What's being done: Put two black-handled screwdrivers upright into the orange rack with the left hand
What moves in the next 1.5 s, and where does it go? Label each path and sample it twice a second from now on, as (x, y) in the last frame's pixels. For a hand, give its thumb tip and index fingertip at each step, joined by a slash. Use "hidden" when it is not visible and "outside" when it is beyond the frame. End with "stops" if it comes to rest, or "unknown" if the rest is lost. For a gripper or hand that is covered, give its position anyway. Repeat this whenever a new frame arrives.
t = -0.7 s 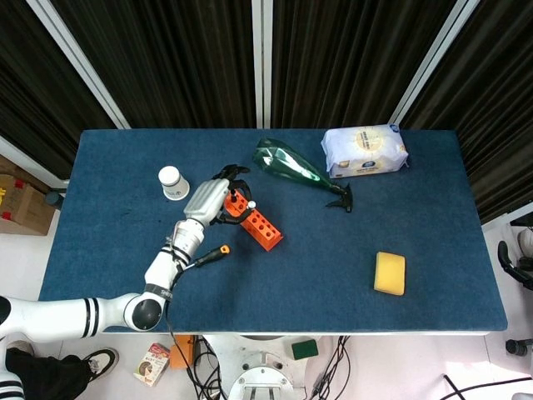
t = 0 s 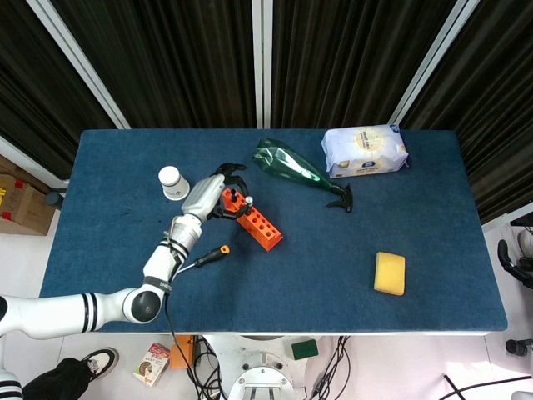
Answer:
left robot hand: (247, 206)/(247, 195) (245, 208)/(244, 197) (245, 210)/(247, 197) (241, 209)/(244, 174)

